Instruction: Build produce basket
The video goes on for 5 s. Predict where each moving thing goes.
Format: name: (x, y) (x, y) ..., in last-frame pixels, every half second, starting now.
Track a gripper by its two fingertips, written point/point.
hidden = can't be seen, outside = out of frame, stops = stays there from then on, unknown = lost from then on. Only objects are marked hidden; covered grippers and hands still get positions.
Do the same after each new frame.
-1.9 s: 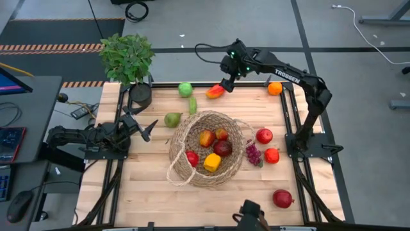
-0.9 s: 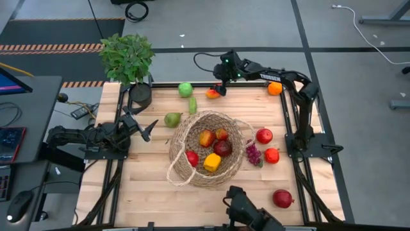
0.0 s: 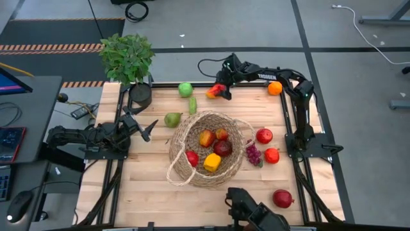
red-orange mango: (216, 91) (215, 92) (215, 96) (213, 90) (207, 78) (201, 87) (200, 116) (206, 136) (216, 136) (217, 127) (222, 105)
robot's right gripper: (214, 95)/(215, 83) (215, 98)/(216, 86) (215, 103)/(215, 93) (214, 100)/(215, 90) (205, 83)/(208, 76) (200, 91)/(201, 80) (199, 125)/(200, 110) (205, 149)/(206, 132) (217, 145)/(218, 126) (215, 135)/(214, 118) (224, 113)/(223, 97)

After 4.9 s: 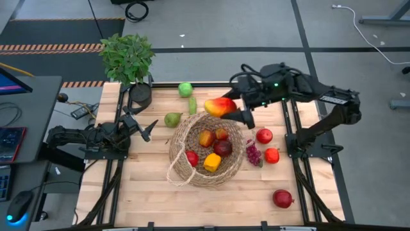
red-orange mango: (221, 107) (227, 96) (215, 105) (220, 126) (226, 125) (226, 120) (224, 116) (223, 112) (222, 108) (224, 107) (216, 115)
robot's right gripper: (221, 117)/(219, 101) (227, 107)/(227, 88) (214, 112)/(213, 93) (224, 138)/(221, 120) (226, 131)/(227, 117) (222, 123)/(228, 117) (214, 103)/(220, 107) (214, 96)/(214, 97) (227, 113)/(228, 109) (224, 116)/(226, 101) (214, 124)/(215, 108)

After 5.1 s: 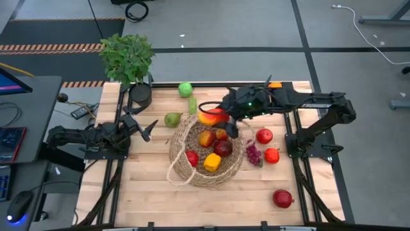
red-orange mango: (214, 117) (206, 133) (202, 142) (197, 141) (197, 144) (199, 148) stops
red-yellow apple: (206, 138) (206, 138) hidden hidden (207, 132) (206, 128) (206, 127) hidden hidden hidden (206, 128)
robot's right gripper: (213, 126)/(215, 110) (208, 141)/(208, 125) (204, 150)/(208, 135) (195, 147)/(201, 133) (196, 151)/(200, 138) (200, 155)/(204, 140) (198, 151)/(202, 135) (196, 152)/(200, 136) (200, 151)/(203, 135) (212, 120)/(219, 105) (239, 89)/(249, 78)

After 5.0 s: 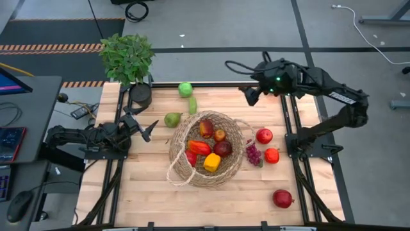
red apple: (264, 136) (264, 136) (264, 136) (264, 136) (264, 136) (265, 137) (266, 139) (268, 142) (267, 144) (266, 143) (260, 127)
robot's right gripper: (239, 89)/(249, 78) (251, 95)/(263, 90) (254, 101)/(268, 97) (258, 121)/(272, 120) (259, 125)/(273, 122) (256, 126)/(269, 122) (258, 128)/(271, 122) (259, 139)/(273, 135) (259, 142)/(273, 141) (258, 143)/(271, 141) (253, 128)/(264, 125)

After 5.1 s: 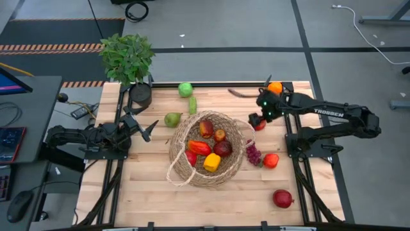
red apple: (258, 123) (238, 100) (233, 88) (234, 91) (227, 107) (217, 127) (209, 141) (204, 153) (202, 158) (201, 161) (199, 162)
robot's right gripper: (249, 123)/(260, 119) (231, 92)/(236, 93) (230, 86)/(231, 87) (238, 86)/(231, 81) (226, 111)/(225, 97) (214, 136)/(215, 118) (205, 146)/(206, 128) (202, 160)/(202, 143) (200, 168)/(200, 152) (199, 169)/(200, 152) (196, 170)/(197, 154)

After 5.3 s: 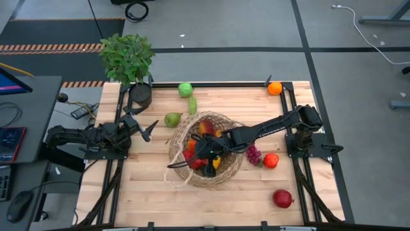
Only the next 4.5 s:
robot's right gripper: (196, 168)/(197, 152) (195, 167)/(196, 152) (197, 160)/(197, 142) (214, 134)/(217, 115) (248, 116)/(257, 104) (262, 149)/(268, 136) (265, 168)/(270, 152) (273, 178)/(277, 163) (275, 209)/(273, 190) (277, 206)/(276, 187)

